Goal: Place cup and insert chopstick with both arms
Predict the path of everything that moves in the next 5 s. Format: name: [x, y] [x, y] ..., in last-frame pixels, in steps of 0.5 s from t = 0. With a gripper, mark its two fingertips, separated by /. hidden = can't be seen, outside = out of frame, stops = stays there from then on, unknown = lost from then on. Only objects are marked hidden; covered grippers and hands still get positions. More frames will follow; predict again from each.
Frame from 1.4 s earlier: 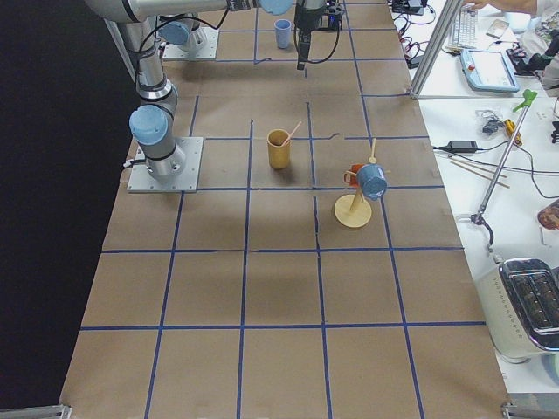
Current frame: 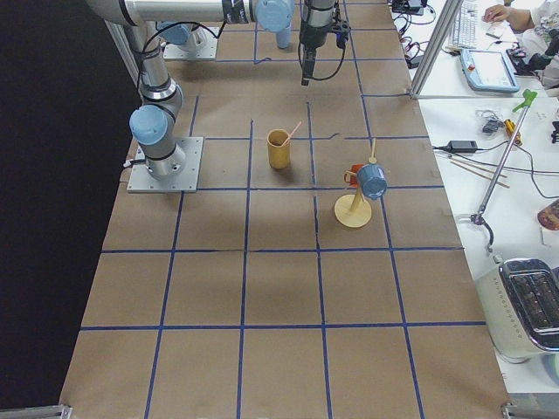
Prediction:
light blue cup: [283, 34] hidden hidden hidden [283, 34] [288, 43] [293, 53] [300, 68] [305, 83] stops
pink chopstick: [287, 140] [287, 140] [287, 140] [287, 140] [287, 140] [287, 120] [287, 98] [287, 81] [290, 83] [293, 86] [296, 85]
right gripper: [305, 86]/[305, 83] [305, 109]/[306, 106] [304, 121]/[304, 118] [300, 126]/[301, 123] [297, 131]/[298, 129] [298, 108]/[299, 105] [299, 82]/[300, 79] [301, 62]/[302, 59] [305, 64]/[305, 61] [308, 68]/[309, 65] [311, 67]/[311, 64]
left gripper: outside outside outside outside [282, 30]/[282, 24] [288, 39]/[288, 34] [293, 49]/[293, 44] [301, 64]/[301, 59] [306, 81]/[306, 75] [305, 81]/[305, 75] [303, 61]/[303, 56]

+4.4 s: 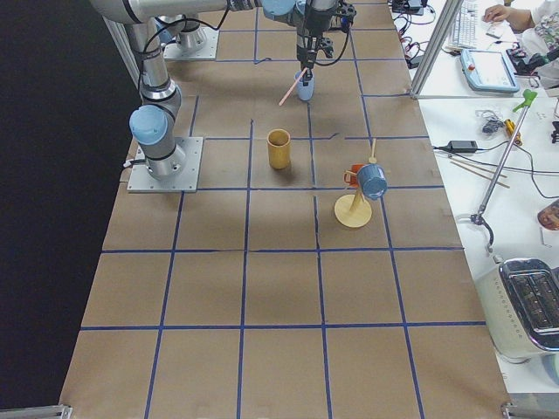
pink chopstick: [293, 86] [295, 85] [298, 84] [301, 79] [307, 69] [309, 69] [312, 70] [315, 70] [317, 71] stops
right gripper: [307, 68]/[308, 65] [310, 67]/[311, 64] [313, 66]/[314, 64] [317, 62]/[317, 59] [321, 53]/[321, 50] [324, 53]/[325, 51] [328, 54]/[328, 52] [331, 55]/[331, 53] [333, 57]/[333, 55] [336, 59]/[336, 56] [324, 66]/[324, 63]
left gripper: [306, 85]/[306, 79] [303, 65]/[303, 60] [301, 46]/[301, 41] [300, 32]/[300, 28] outside outside outside outside outside outside outside

